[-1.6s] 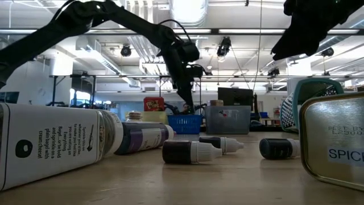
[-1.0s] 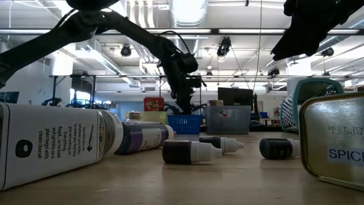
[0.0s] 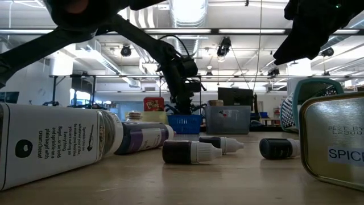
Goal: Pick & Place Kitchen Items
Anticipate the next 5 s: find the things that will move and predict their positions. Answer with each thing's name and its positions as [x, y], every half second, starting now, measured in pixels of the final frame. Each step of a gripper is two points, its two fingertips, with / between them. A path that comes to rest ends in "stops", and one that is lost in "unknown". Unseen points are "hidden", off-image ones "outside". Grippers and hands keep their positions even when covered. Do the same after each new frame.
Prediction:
robot's left gripper: [189, 119]/[189, 120] [187, 123]/[188, 123] [188, 122]/[190, 123] [189, 110]/[191, 111] [187, 97]/[189, 97] [183, 81]/[184, 80] [177, 62]/[179, 60] [164, 34]/[164, 31] [137, 37]/[138, 35] [134, 59]/[133, 57] [116, 99]/[115, 99]

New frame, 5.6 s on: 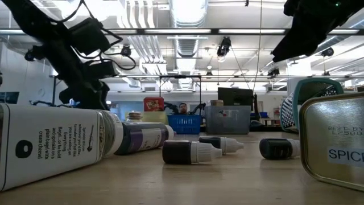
small glass spice jar: [134, 125] [140, 125] [146, 125] [166, 125] [195, 125] [221, 125] stops
robot's left gripper: [112, 120]/[110, 121] [121, 124]/[119, 124] [136, 127]/[133, 127] [160, 127]/[157, 127] [188, 130]/[186, 131] [210, 128]/[209, 129] [198, 98]/[197, 97] [169, 73]/[170, 72] [142, 69]/[144, 67] [134, 78]/[136, 76] [130, 85]/[131, 84]
robot's right gripper: [273, 55]/[273, 61] [272, 54]/[273, 62] [272, 54]/[273, 62] [272, 55]/[273, 62] [272, 55]/[273, 62] [272, 54]/[273, 62] [268, 49]/[270, 59] [264, 48]/[265, 56] [257, 47]/[258, 57] [246, 60]/[248, 66] [233, 72]/[234, 79]

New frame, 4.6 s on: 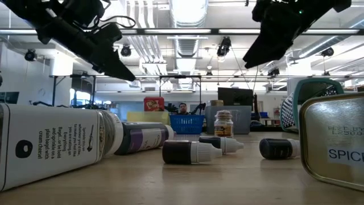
small glass spice jar: [224, 125] [224, 125] [224, 125] [224, 125] [224, 125] [224, 125] [223, 124] [223, 124] [223, 124] [223, 124] [229, 97]
robot's left gripper: [133, 80]/[134, 79] [130, 85]/[131, 85] stops
robot's right gripper: [244, 62]/[245, 68] [230, 75]/[231, 82] [224, 100]/[226, 103] [221, 115]/[224, 117] [220, 124]/[223, 125] [220, 125]/[223, 126] [220, 125]/[223, 125] [216, 122]/[219, 123] [216, 122]/[219, 122] [216, 122]/[219, 122] [222, 86]/[224, 89]

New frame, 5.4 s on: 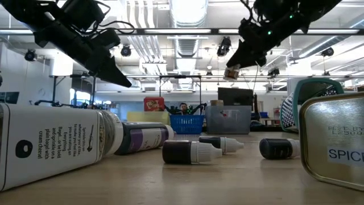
small glass spice jar: [233, 70] [224, 94] hidden hidden hidden hidden hidden hidden hidden hidden hidden
robot's left gripper: [130, 85]/[131, 85] [130, 85]/[131, 85] [130, 85]/[131, 85] [130, 85]/[131, 85] [130, 85]/[131, 85] [130, 85]/[131, 85] [130, 85]/[131, 85] [130, 85]/[131, 85] [130, 85]/[131, 85] [137, 74]/[139, 73] [137, 75]/[139, 73]
robot's right gripper: [227, 67]/[230, 70] [217, 90]/[220, 93] [210, 106]/[216, 108] [209, 118]/[215, 119] [208, 117]/[215, 119] [210, 109]/[217, 111] [215, 91]/[219, 93] [218, 69]/[221, 72] [226, 58]/[226, 59] [228, 54]/[228, 55] [234, 40]/[234, 40]

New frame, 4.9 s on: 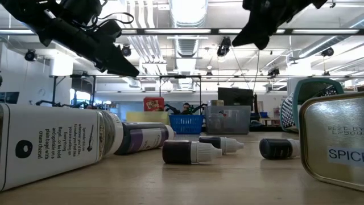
robot's left gripper: [137, 75]/[139, 73] [131, 78]/[131, 76] [106, 73]/[104, 75] [95, 99]/[82, 101] [100, 100]/[82, 102] [100, 102]/[83, 104] [91, 108]/[72, 107] [98, 110]/[77, 112] [91, 116]/[69, 116] [89, 116]/[69, 117] [91, 117]/[73, 119]
robot's right gripper: [232, 45]/[232, 45] [236, 34]/[236, 34] [236, 33]/[236, 33] [235, 33]/[235, 33] [236, 34]/[236, 34] [238, 39]/[238, 39] [237, 39]/[237, 39] [237, 39]/[237, 39] [238, 41]/[238, 41] [238, 43]/[238, 43] [239, 44]/[239, 44]

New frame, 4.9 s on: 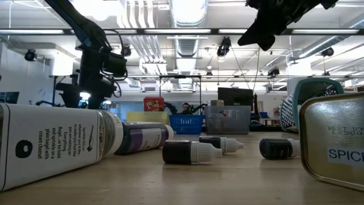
robot's left gripper: [91, 117]/[73, 118] [89, 120]/[70, 122] [84, 120]/[65, 123] [89, 119]/[72, 124] [86, 119]/[68, 123] [86, 119]/[68, 122] [92, 114]/[75, 117] [85, 113]/[67, 111] [92, 101]/[76, 102] [94, 98]/[79, 101] [93, 98]/[79, 101]

